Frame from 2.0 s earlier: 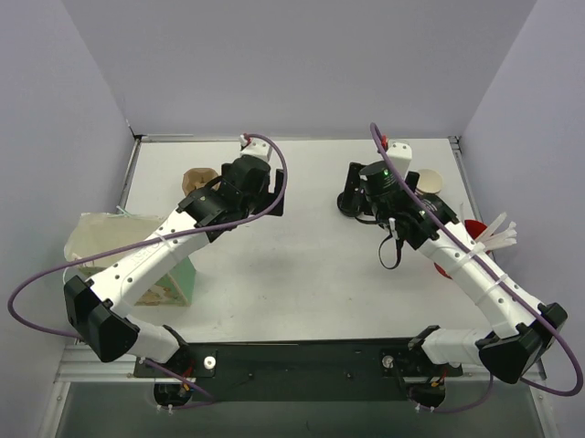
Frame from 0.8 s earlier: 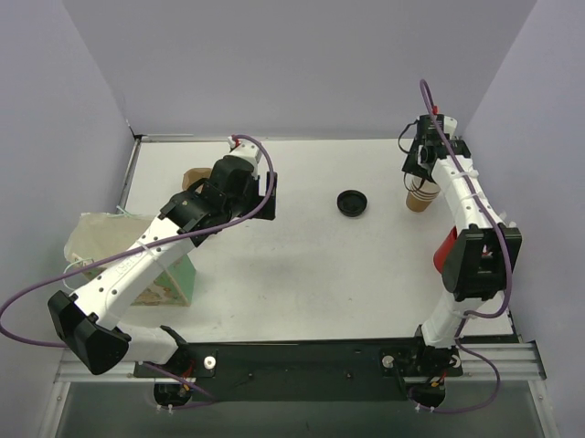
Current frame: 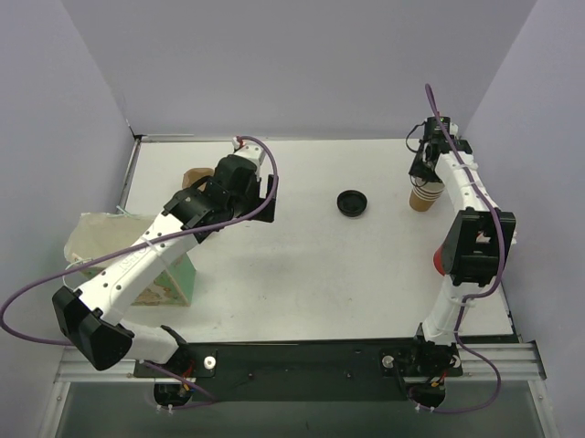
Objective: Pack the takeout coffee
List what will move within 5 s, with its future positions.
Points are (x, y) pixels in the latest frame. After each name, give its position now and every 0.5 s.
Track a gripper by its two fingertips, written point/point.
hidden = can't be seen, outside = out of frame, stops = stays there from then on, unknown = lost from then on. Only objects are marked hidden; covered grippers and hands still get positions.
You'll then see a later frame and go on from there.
right gripper: (413, 178)/(423, 183) (414, 178)/(423, 183) (413, 180)/(421, 183) (415, 180)/(420, 183) (417, 180)/(421, 183) (415, 176)/(419, 178) (410, 175)/(414, 178) (406, 177)/(410, 180) stops

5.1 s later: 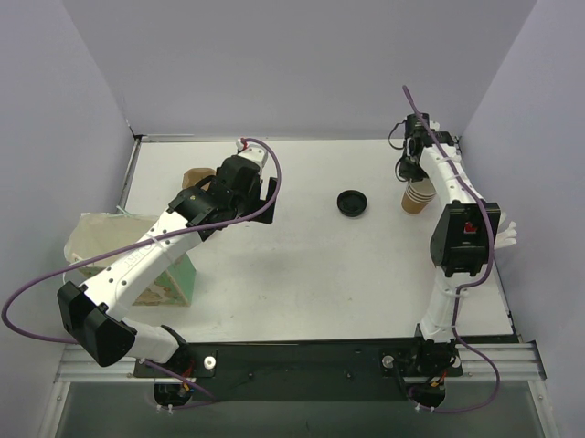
brown paper cup: (420, 191) (422, 189) (425, 187) (428, 179) (410, 171) (332, 204) (318, 220) (312, 227) stops
left gripper: (227, 220)/(268, 224) (227, 220)/(268, 224) (227, 221)/(269, 224) (227, 221)/(269, 224) (222, 221)/(264, 224) (205, 224)/(249, 225) (199, 226)/(243, 227) stops
right gripper: (407, 179)/(411, 182) (408, 177)/(412, 180) (411, 174)/(416, 177) (414, 166)/(419, 169) (394, 160)/(399, 162) (317, 197)/(322, 199) (302, 216)/(307, 217) (293, 223)/(301, 223) (305, 206)/(327, 206) (341, 187)/(361, 187) (335, 198)/(348, 197)

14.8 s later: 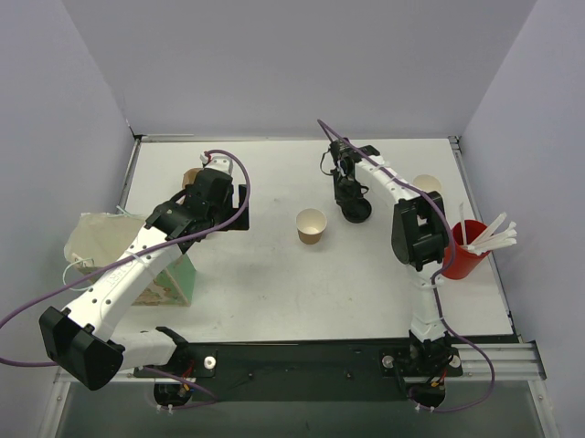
black cup lid: (356, 209) (356, 208) (357, 208) (357, 208) (358, 210) (360, 210) (351, 198) (359, 183) (332, 178) (299, 181) (285, 189)
left gripper: (200, 228)/(244, 229) (200, 228)/(243, 229) (199, 229)/(243, 230) (198, 229)/(242, 230) (198, 229)/(242, 230) (198, 229)/(242, 230) (198, 229)/(242, 230) (205, 227)/(248, 228) (235, 222)/(268, 217) (265, 218)/(286, 203) (279, 216)/(291, 190)
right gripper: (340, 204)/(347, 203) (340, 205)/(347, 203) (340, 205)/(347, 203) (340, 205)/(347, 203) (341, 205)/(348, 203) (343, 205)/(349, 203) (338, 199)/(343, 198) (344, 180)/(350, 179) (323, 169)/(327, 171) (295, 167)/(298, 172) (281, 174)/(285, 180)

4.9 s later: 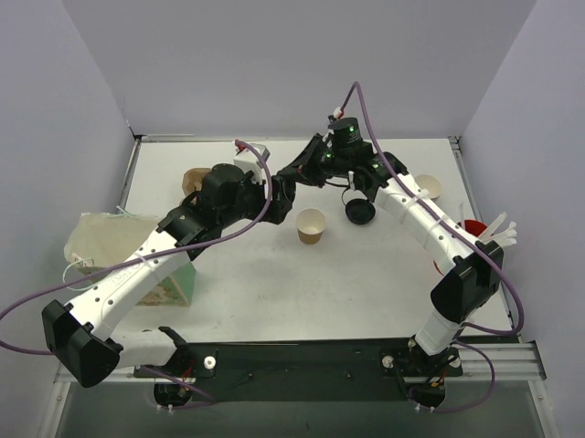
black cup lid: (285, 189) (284, 190) (282, 191) (281, 191) (281, 185) (285, 200) (290, 219) (291, 222) (292, 223) (298, 220) (308, 220)
left gripper: (279, 217)/(292, 191) (281, 210)/(288, 189) (280, 204)/(284, 191) (277, 198)/(280, 191) (273, 191)/(276, 185) (273, 204)/(275, 198) (277, 222)/(279, 217) (278, 225)/(279, 219) (274, 228)/(284, 217) (264, 219)/(284, 205) (249, 202)/(277, 191)
right gripper: (281, 174)/(284, 180) (282, 175)/(286, 181) (281, 176)/(285, 183) (278, 170)/(289, 187) (287, 191)/(303, 214) (291, 220)/(313, 238) (279, 228)/(313, 237) (281, 232)/(304, 235) (288, 233)/(298, 234) (295, 228)/(301, 229) (305, 226)/(310, 227)

